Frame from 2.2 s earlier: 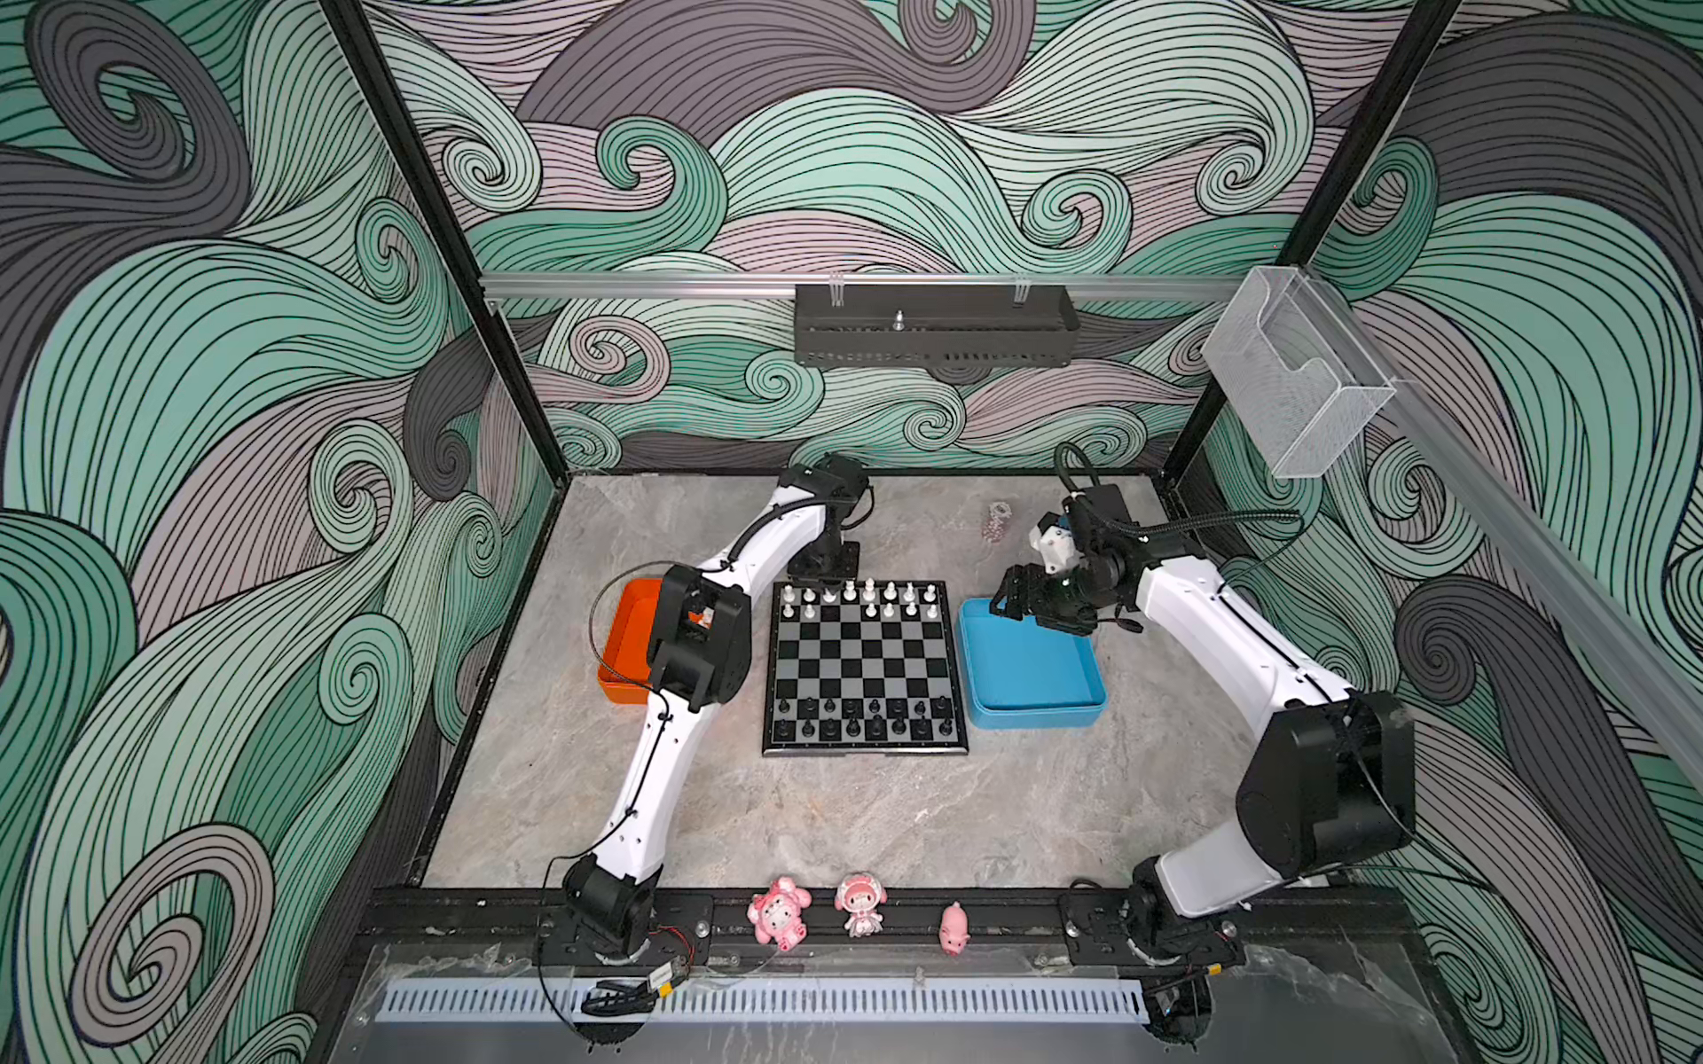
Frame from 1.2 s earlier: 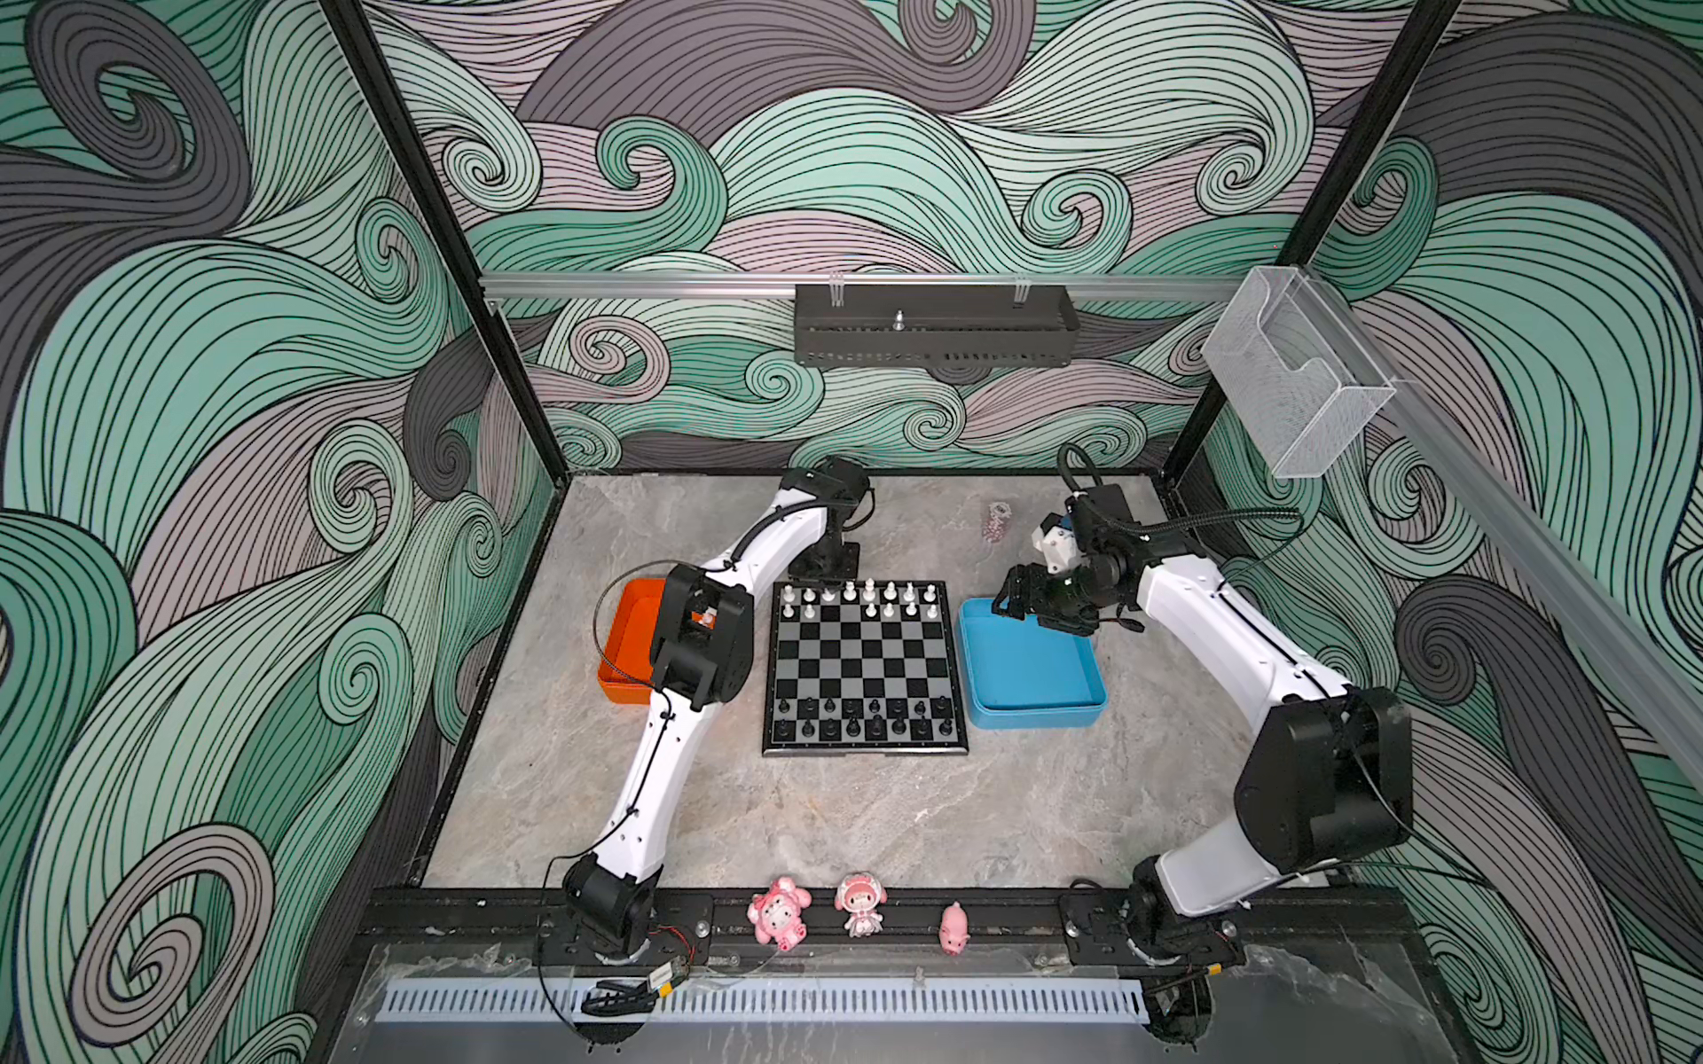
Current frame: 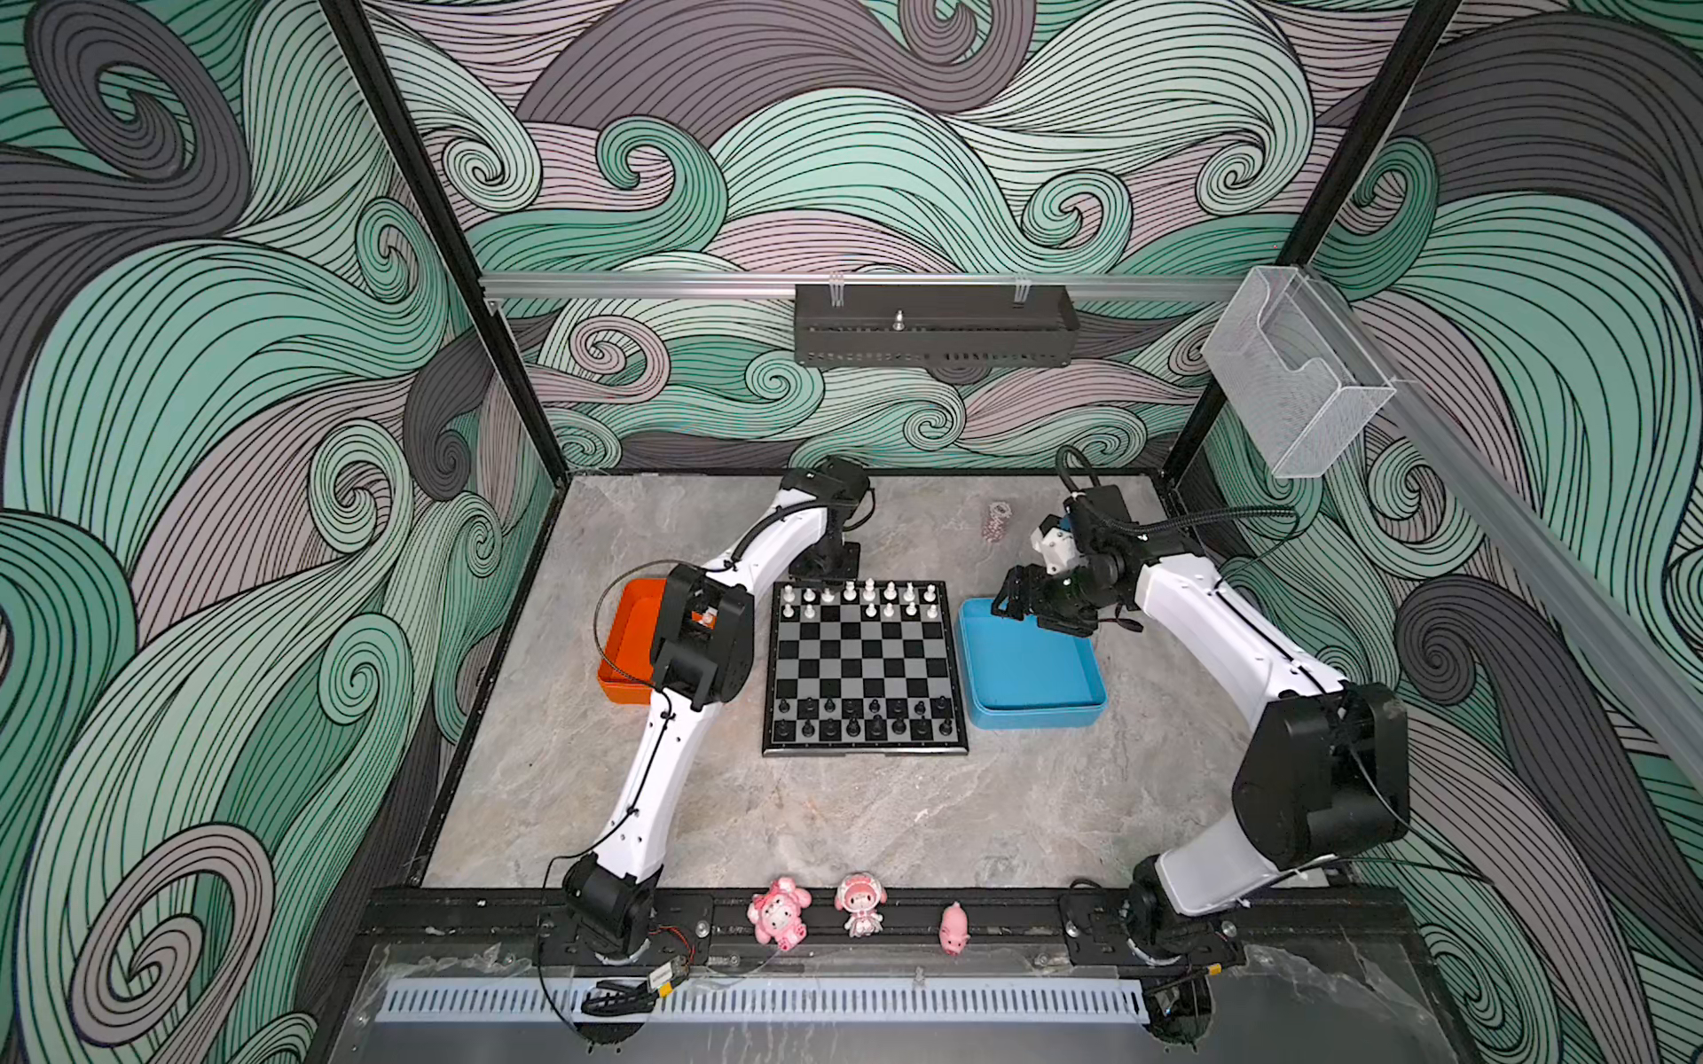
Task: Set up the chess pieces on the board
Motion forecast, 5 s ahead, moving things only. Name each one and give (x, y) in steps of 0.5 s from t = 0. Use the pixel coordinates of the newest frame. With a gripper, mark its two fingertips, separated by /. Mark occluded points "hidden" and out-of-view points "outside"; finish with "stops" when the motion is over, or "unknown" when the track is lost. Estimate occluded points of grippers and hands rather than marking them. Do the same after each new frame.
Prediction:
robot's left gripper: (826, 590)/(835, 591) (827, 589)/(835, 590) (823, 589)/(840, 590) (822, 587)/(840, 588) (814, 558)/(834, 559) (720, 562)/(772, 560) (643, 617)/(706, 604) (664, 631)/(714, 618) (679, 624)/(706, 617) (687, 621)/(705, 616) (696, 621)/(708, 619)
robot's right gripper: (993, 609)/(1037, 622) (994, 609)/(1038, 622) (993, 609)/(1036, 622) (993, 609)/(1036, 622) (994, 607)/(1037, 620) (978, 610)/(1021, 620) (930, 611)/(977, 614) (925, 612)/(981, 614) (941, 608)/(997, 612) stops

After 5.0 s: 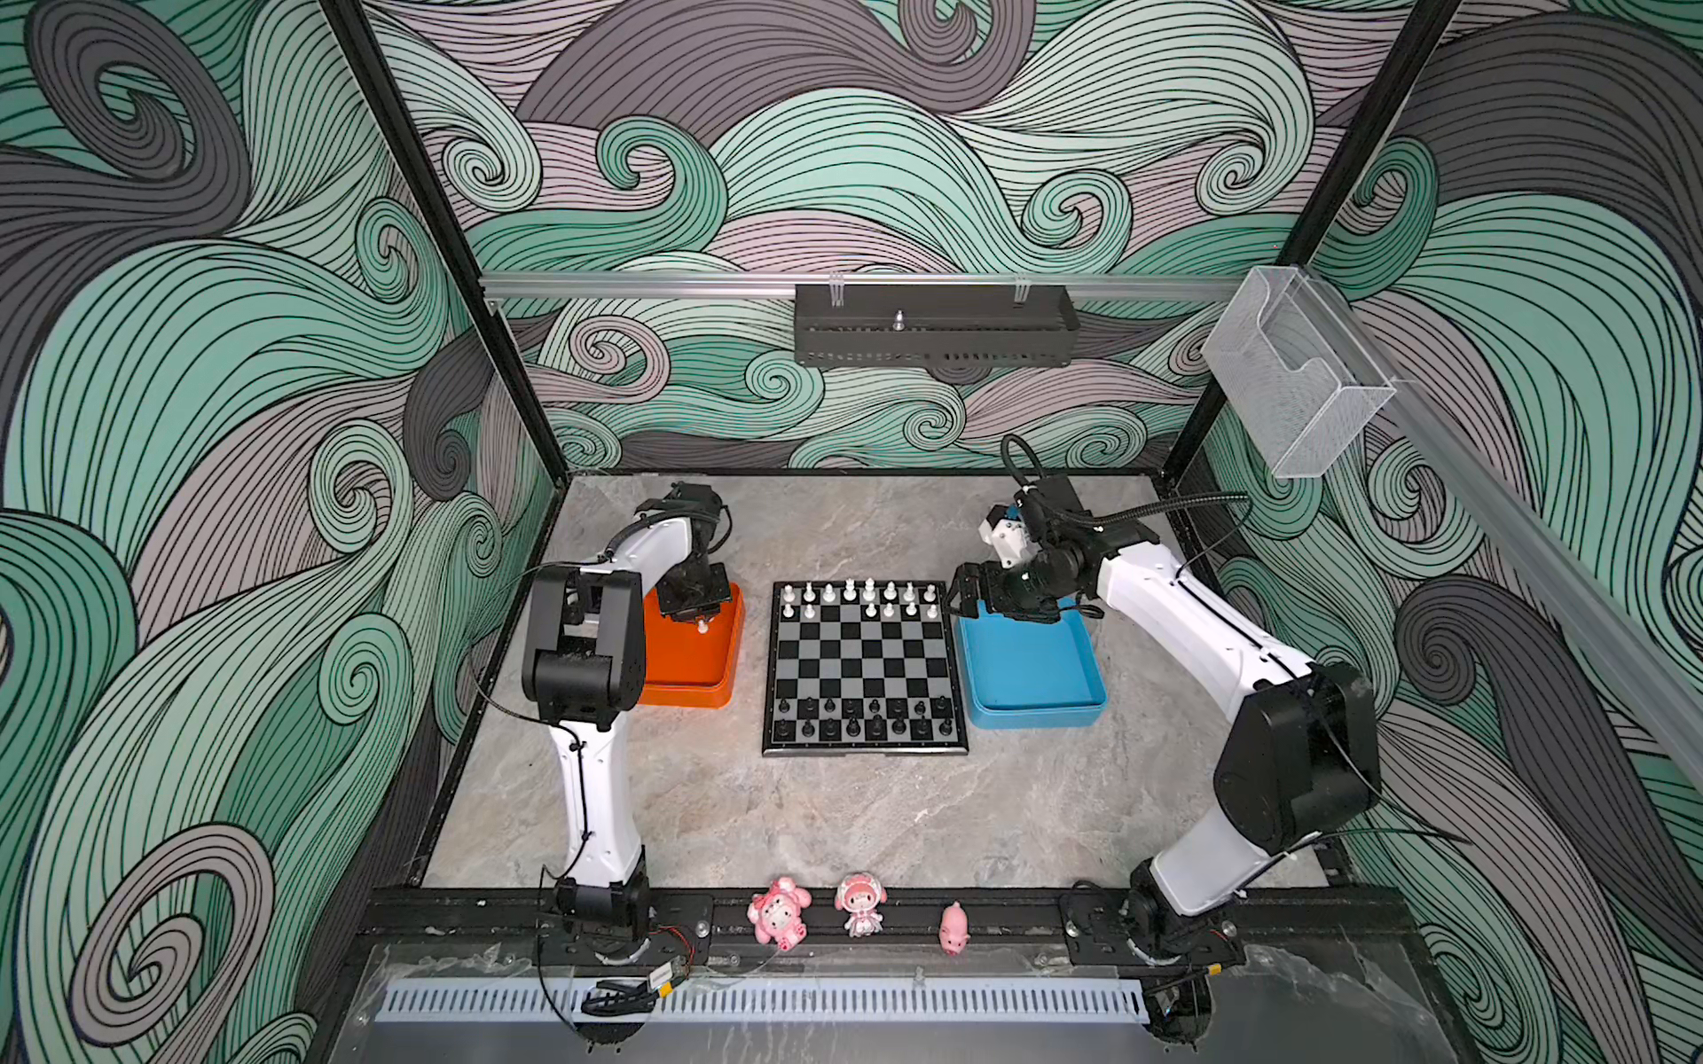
white chess pawn: (702, 625) (702, 625) (702, 622) (715, 613) (776, 587) (820, 595) (827, 603) stops
robot's left gripper: (696, 621)/(708, 619) (700, 621)/(706, 620) (695, 620)/(701, 618) (705, 610)/(711, 610) (782, 577)/(788, 577) (819, 588)/(825, 588) (826, 600)/(833, 601) stops

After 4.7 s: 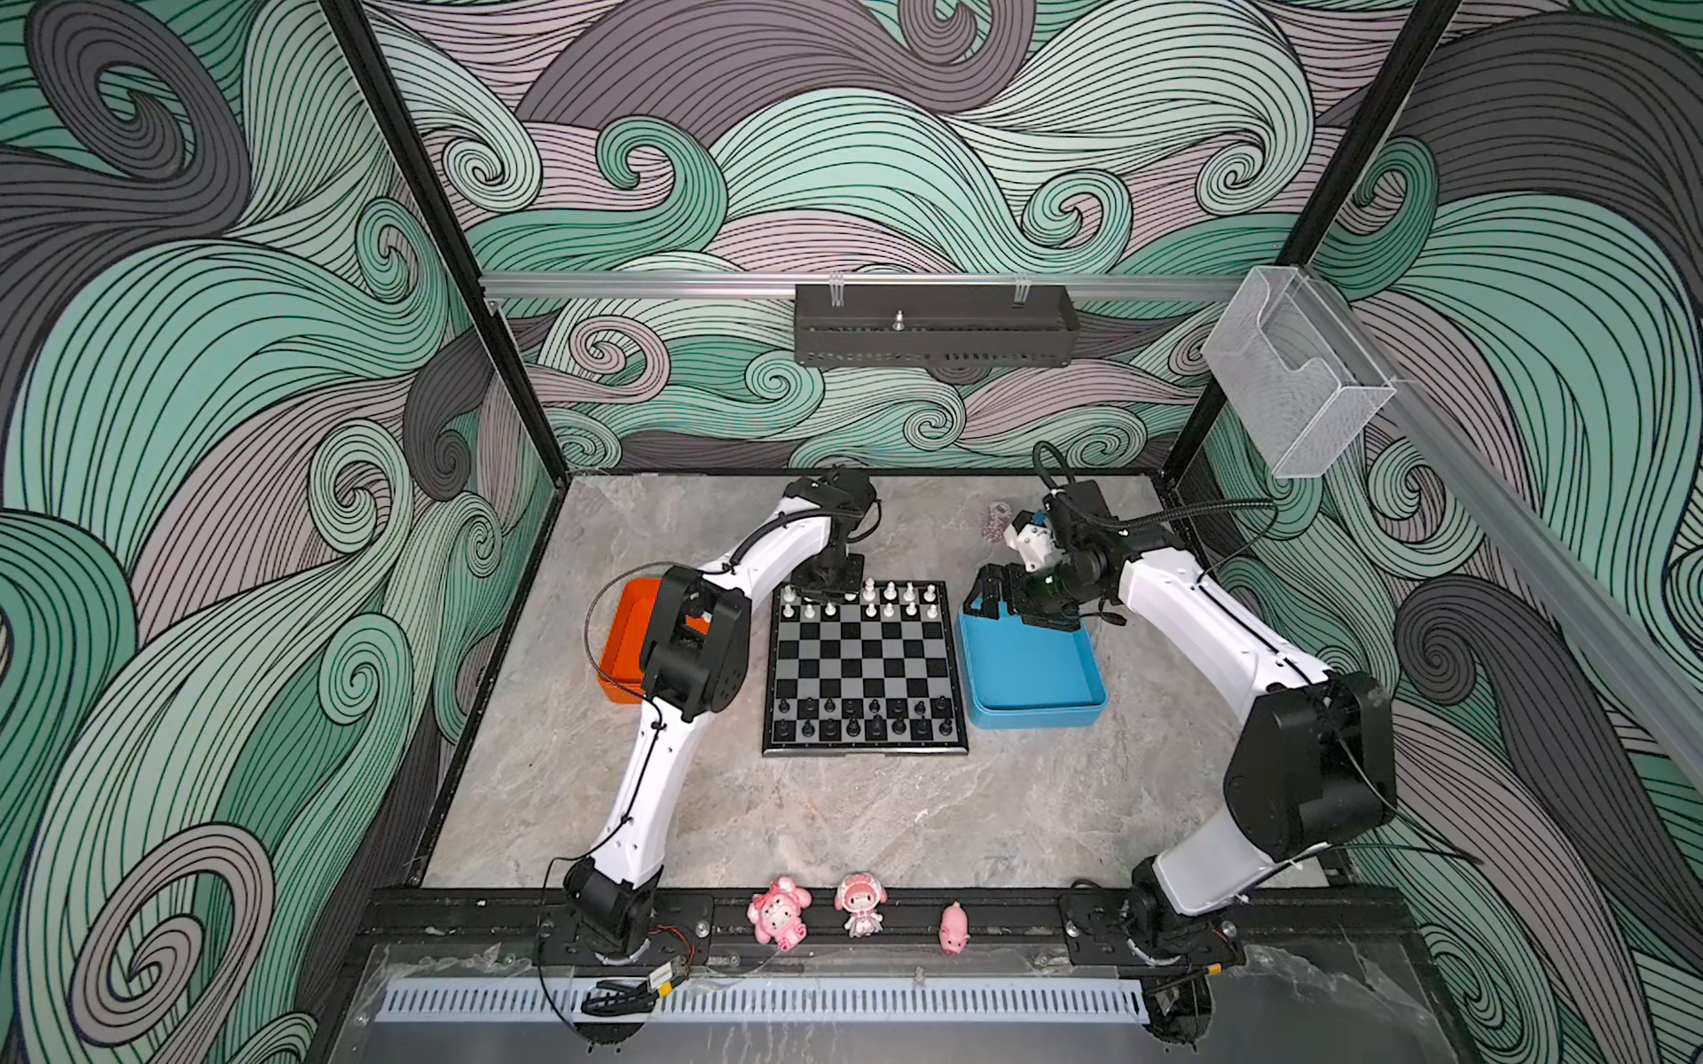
robot's left gripper: (829, 601)/(835, 602) (827, 601)/(834, 602) (827, 601)/(835, 602) (828, 601)/(835, 602) (829, 603)/(836, 604) (826, 603)/(840, 604) (820, 598)/(835, 599) (759, 581)/(793, 583) (639, 609)/(705, 595) (666, 623)/(711, 612) (683, 617)/(711, 609)
robot's right gripper: (966, 609)/(1021, 618) (966, 608)/(1022, 619) (966, 610)/(1022, 621) (966, 610)/(1022, 621) (966, 610)/(1022, 620) (966, 610)/(1021, 620) (966, 610)/(1021, 620) (943, 616)/(999, 622) (886, 634)/(941, 633) (892, 631)/(946, 630) (908, 625)/(962, 627)

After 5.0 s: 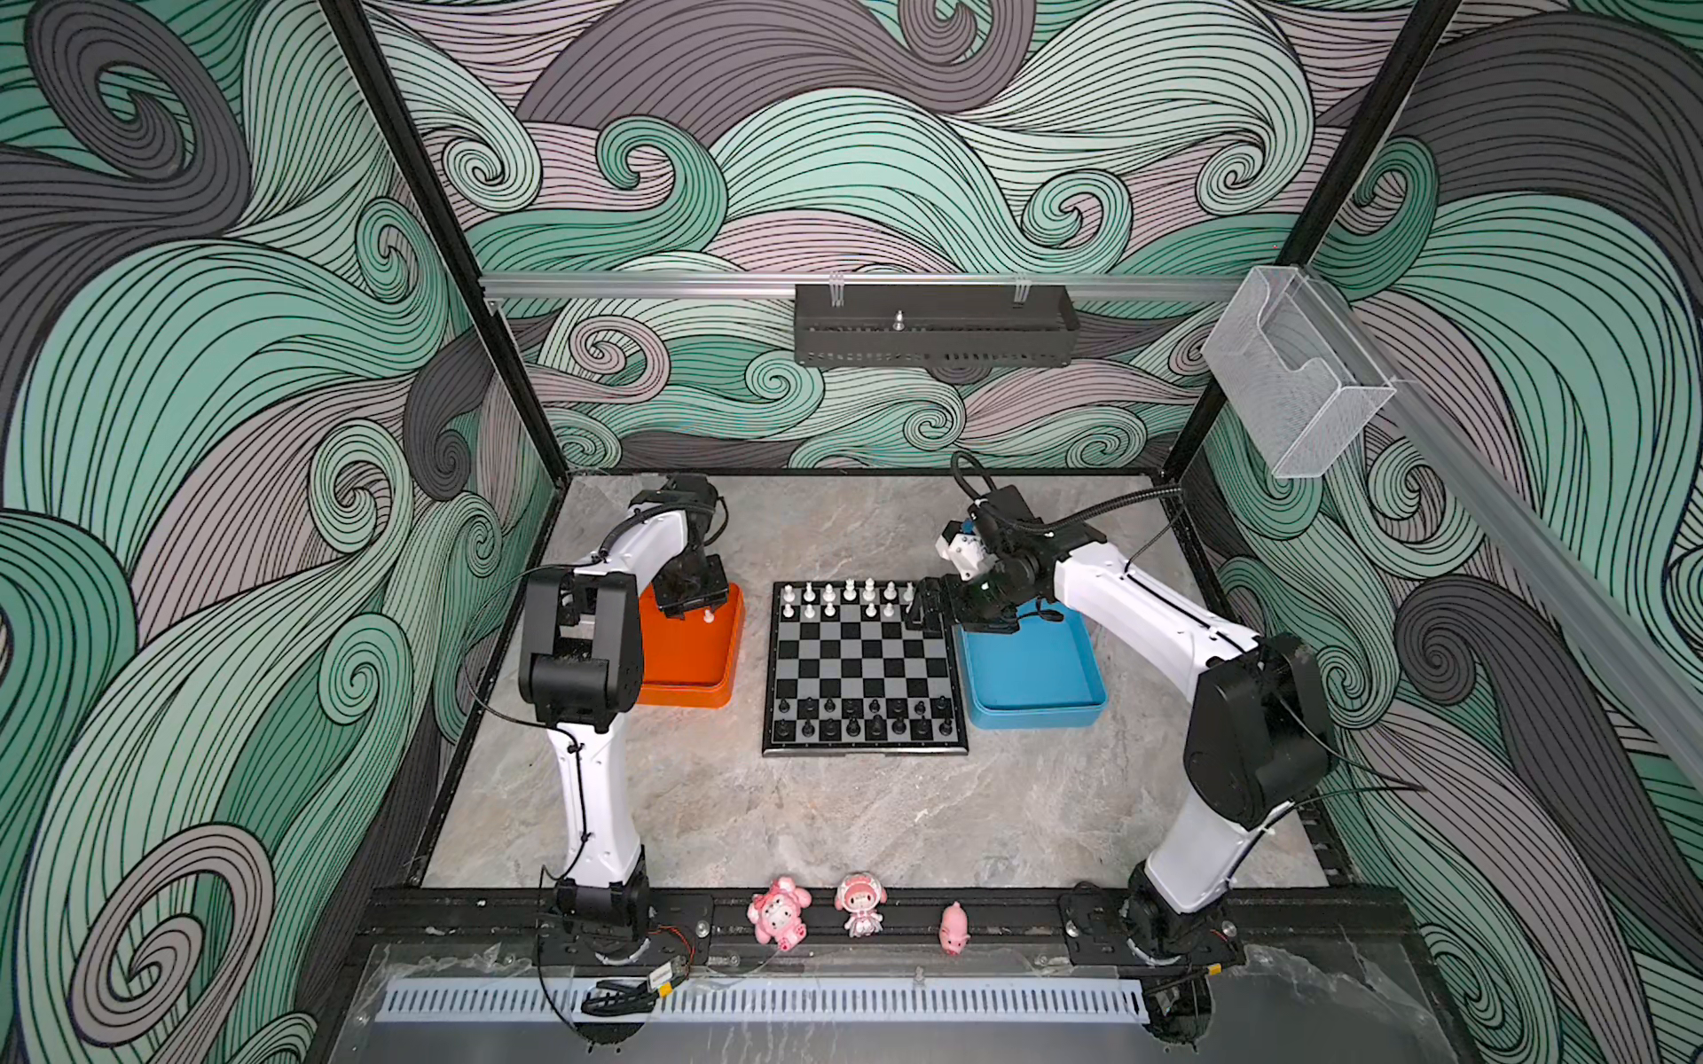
white chess pawn: (708, 614) (708, 614) (708, 614) (708, 614) (708, 614) (708, 612) (708, 601) (776, 597) (832, 594) (843, 598) (847, 601)
robot's left gripper: (683, 617)/(711, 609) (692, 612)/(713, 606) (701, 617)/(715, 613) (702, 615)/(714, 612) (705, 613)/(713, 611) (706, 610)/(711, 609) (705, 599)/(710, 598) (771, 587)/(776, 587) (831, 587)/(836, 587) (841, 592)/(846, 593) (844, 596)/(849, 597)
robot's right gripper: (908, 625)/(962, 627) (913, 622)/(967, 626) (916, 623)/(969, 627) (917, 622)/(970, 627) (917, 622)/(971, 627) (917, 622)/(971, 627) (919, 622)/(973, 626) (933, 617)/(987, 622) (950, 617)/(1005, 624) stops

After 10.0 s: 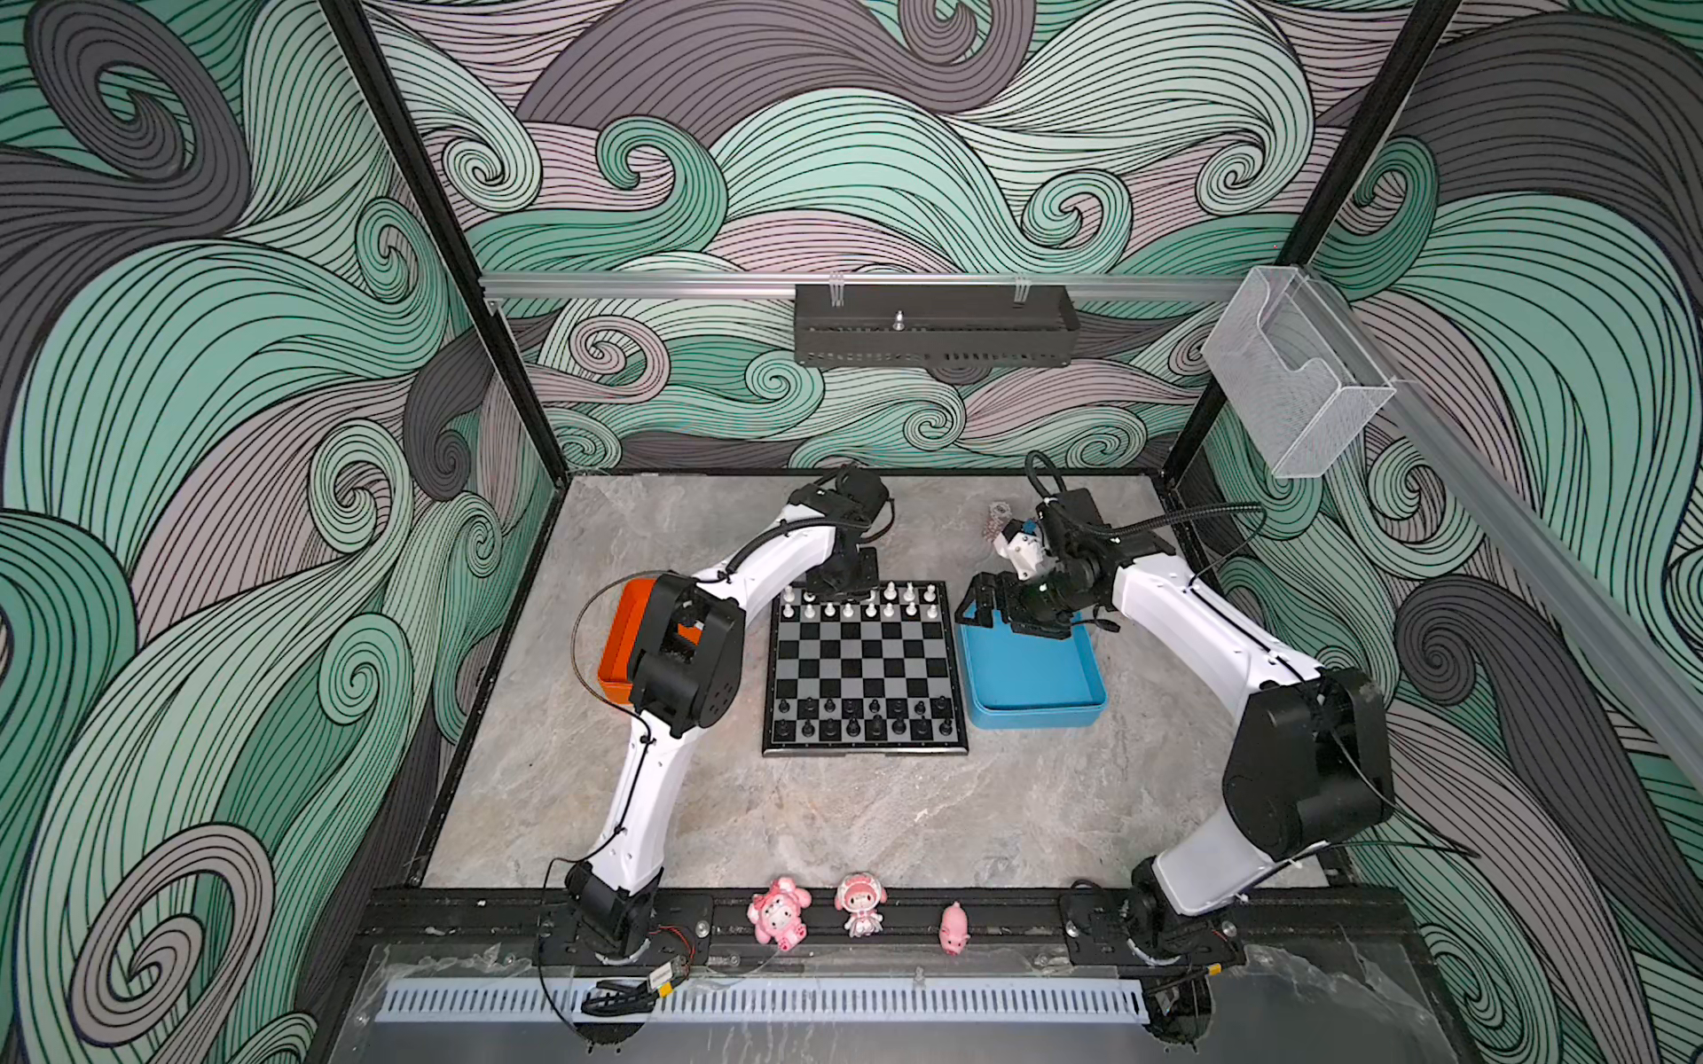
robot's left gripper: (842, 598)/(861, 596) (816, 556)/(866, 553) (728, 546)/(793, 540) (627, 538)/(695, 522) (609, 581)/(677, 576) (601, 612)/(665, 601) (620, 616)/(681, 610) stops
robot's right gripper: (958, 618)/(1011, 627) (964, 607)/(1019, 615) (993, 573)/(1053, 582) (1053, 542)/(1116, 559) (1064, 551)/(1129, 561) (1066, 573)/(1133, 577) (1050, 620)/(1113, 620) (1051, 599)/(1115, 599) (1048, 604)/(1111, 603) stops

